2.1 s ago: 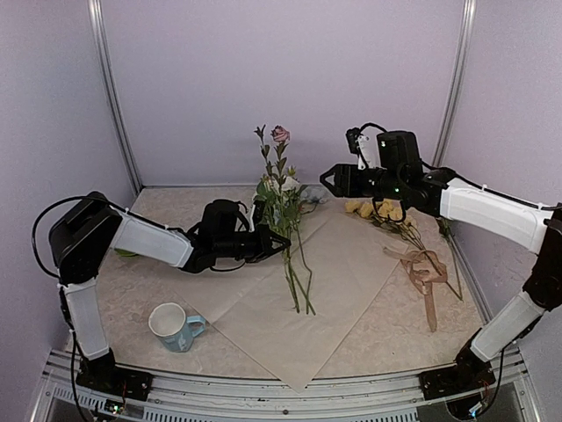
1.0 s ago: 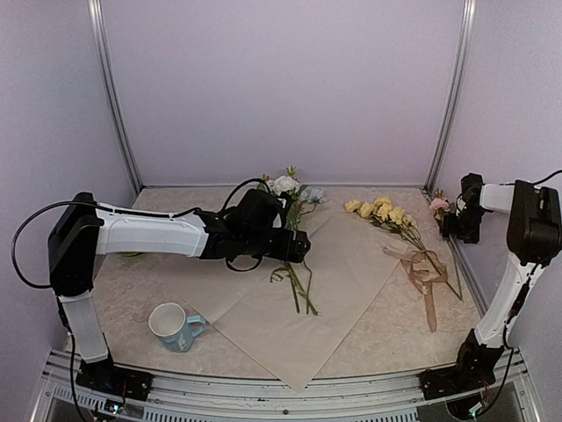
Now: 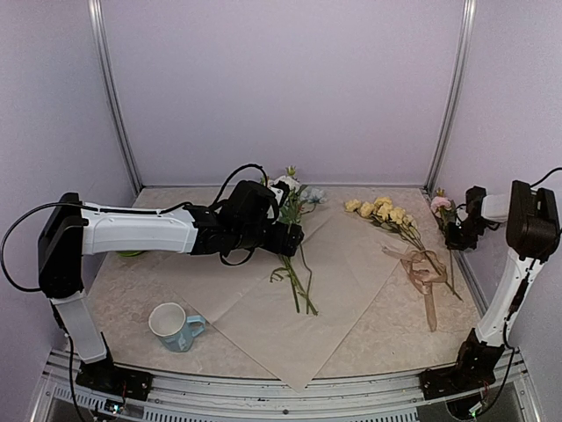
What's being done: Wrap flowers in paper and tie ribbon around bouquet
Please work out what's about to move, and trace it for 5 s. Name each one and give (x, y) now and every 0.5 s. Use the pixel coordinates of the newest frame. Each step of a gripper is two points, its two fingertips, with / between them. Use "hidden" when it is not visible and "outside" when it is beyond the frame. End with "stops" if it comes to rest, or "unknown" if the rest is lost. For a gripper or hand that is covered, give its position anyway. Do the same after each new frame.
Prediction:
light pink flower stem: (446, 230) (391, 195) (335, 160) (294, 190) (277, 234) (271, 248) stops
yellow flower spray: (394, 226) (394, 227) (393, 227) (393, 228) (393, 228) (392, 227) (396, 225) (404, 221) (437, 159) (424, 102) (307, 181)
robot's left gripper: (269, 226)/(302, 237) (268, 224)/(301, 237) (262, 220)/(296, 231) (241, 218)/(274, 223) (240, 219)/(273, 224) (240, 219)/(273, 224) (240, 219)/(273, 224) (240, 220)/(273, 225) (241, 221)/(274, 227) (241, 219)/(275, 226) (234, 217)/(268, 223)
robot's right gripper: (448, 246)/(449, 247) (451, 197)/(452, 197) (411, 142)/(412, 142) (289, 228)/(290, 228) (286, 239)/(300, 241) (372, 205)/(400, 209) (399, 234)/(421, 234) (412, 238)/(414, 237) (443, 179)/(444, 179) (437, 129)/(438, 128) (290, 192)/(291, 192)

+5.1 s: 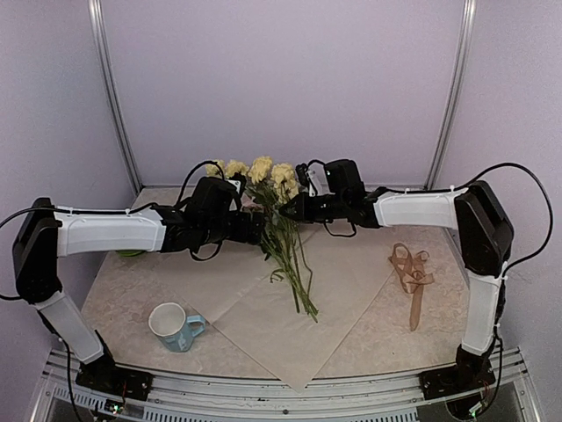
mauve rose stem: (260, 244) (260, 244) (260, 244) (260, 244) (275, 244) (297, 244) stops
light pink flower stem: (271, 248) (269, 251) (269, 251) (269, 251) (285, 250) (309, 248) stops
yellow flower spray: (270, 207) (278, 230) (277, 230) (277, 229) (293, 228) (317, 227) stops
white flower stem: (286, 220) (286, 220) (286, 220) (286, 220) (303, 219) (326, 219) stops
pale blue flower stem: (306, 230) (306, 230) (306, 230) (306, 230) (322, 230) (344, 229) stops
peach wrapping paper: (285, 280) (285, 280) (285, 280) (285, 280) (300, 279) (321, 278) stops
tan satin ribbon: (413, 277) (413, 277) (413, 277) (413, 277) (419, 278) (429, 279) stops
robot's left gripper: (231, 218)/(265, 223) (228, 218)/(262, 223) (193, 227)/(226, 230) (175, 251)/(206, 252) (205, 259)/(234, 265) (225, 257)/(254, 265) (286, 252)/(306, 286) (338, 349)/(326, 385) (341, 359)/(332, 383) (332, 348)/(331, 350) (330, 340)/(323, 371)
robot's right gripper: (282, 210)/(283, 211) (280, 221)/(296, 223) (354, 212)/(383, 212) (372, 250)/(396, 245) (386, 246)/(387, 246) (413, 245)/(418, 245) (398, 222)/(418, 218) (346, 288)/(361, 281) (344, 300)/(358, 294) (336, 302)/(347, 298) (347, 304)/(361, 297)

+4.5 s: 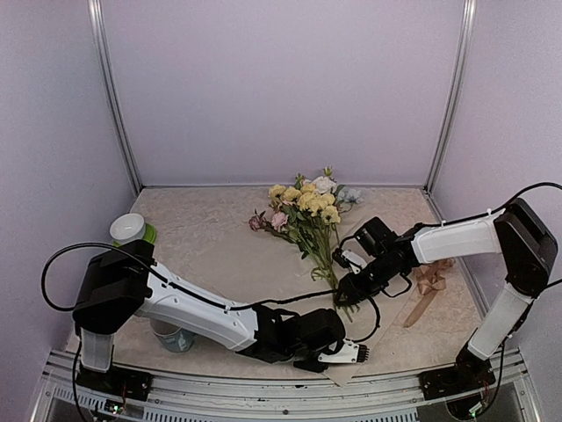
robot's left gripper: (331, 347)/(331, 348) (331, 341)/(323, 372) (336, 340)/(326, 374) (326, 329)/(324, 350) (322, 330)/(322, 331) (326, 326)/(326, 326) (325, 322)/(325, 322) (319, 318)/(319, 318) (323, 318)/(323, 318) (322, 320)/(322, 320) (316, 302)/(312, 336)
robot's right gripper: (336, 303)/(347, 298) (347, 307)/(362, 300) (372, 338)/(388, 331) (360, 345)/(376, 341) (354, 304)/(371, 299) (354, 276)/(366, 273) (338, 289)/(348, 285) (359, 270)/(371, 258) (376, 324)/(370, 293) (359, 326)/(354, 307) (351, 307)/(351, 307)

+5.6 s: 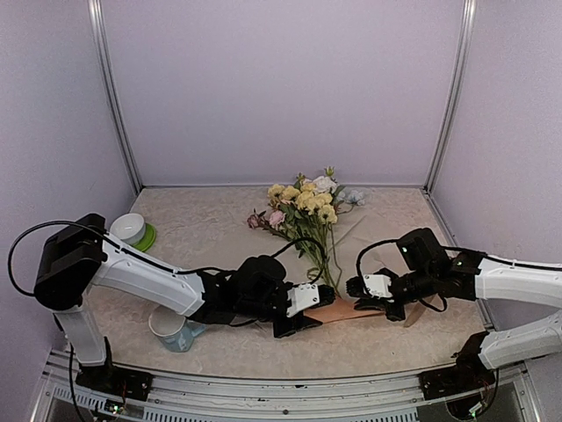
robot's left gripper: (318, 310)/(320, 324) (324, 295)/(324, 295) (321, 290)/(321, 290) (318, 293)/(318, 294) (318, 293)/(318, 293) (319, 278)/(329, 299) (315, 303)/(323, 316) (300, 302)/(308, 312) (297, 304)/(305, 314) (296, 305)/(304, 315) (289, 310)/(297, 320)
robot's right gripper: (356, 307)/(356, 306) (353, 291)/(357, 266) (353, 281)/(365, 275) (355, 300)/(363, 297) (367, 306)/(368, 306) (364, 311)/(364, 311) (364, 310)/(364, 310) (371, 310)/(373, 310) (387, 284)/(394, 283) (347, 317)/(349, 317) (377, 310)/(380, 310)

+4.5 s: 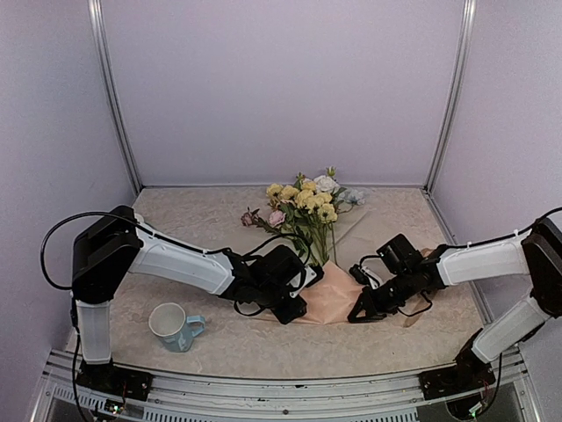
robot's left gripper: (296, 306)/(304, 315) (288, 310)/(296, 320) (284, 312)/(293, 322) (281, 312)/(290, 321) (321, 304)/(328, 316) (302, 317)/(309, 327) (266, 316)/(274, 324) (244, 315)/(252, 322) (313, 309)/(319, 317) (296, 313)/(302, 321) (294, 313)/(301, 320)
robot's right gripper: (350, 318)/(351, 318) (379, 309)/(382, 310) (382, 276)/(385, 276) (339, 312)/(340, 311) (339, 315)/(339, 314) (338, 314)/(338, 314) (339, 314)/(340, 314) (340, 315)/(341, 315) (340, 315)/(341, 315) (352, 314)/(354, 314) (378, 311)/(381, 311)

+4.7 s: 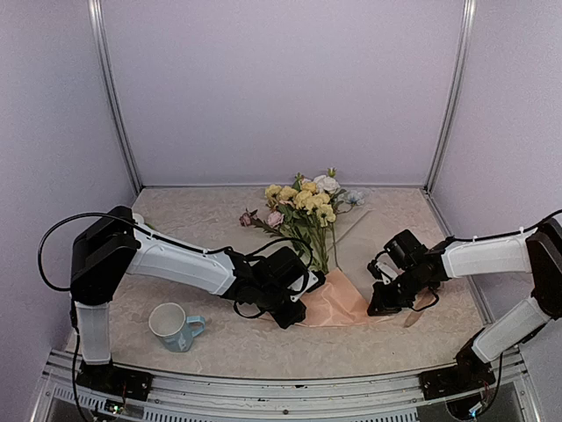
peach wrapping paper: (314, 266) (314, 266) (314, 266) (314, 267) (314, 267) (315, 270) (315, 279) stops
robot's left gripper: (295, 313)/(301, 320) (294, 313)/(300, 320) (294, 313)/(300, 320) (294, 313)/(300, 320) (289, 311)/(297, 320) (340, 306)/(347, 316) (328, 319)/(334, 329) (303, 313)/(307, 336) (277, 257)/(288, 281) (273, 252)/(287, 276) (273, 253)/(287, 276)
robot's right gripper: (368, 312)/(370, 312) (385, 307)/(388, 306) (383, 295)/(402, 294) (377, 294)/(383, 295) (364, 315)/(369, 315) (364, 312)/(369, 312) (356, 297)/(363, 296) (334, 325)/(339, 312) (318, 374)/(318, 346) (322, 388)/(332, 355) (330, 381)/(336, 366)

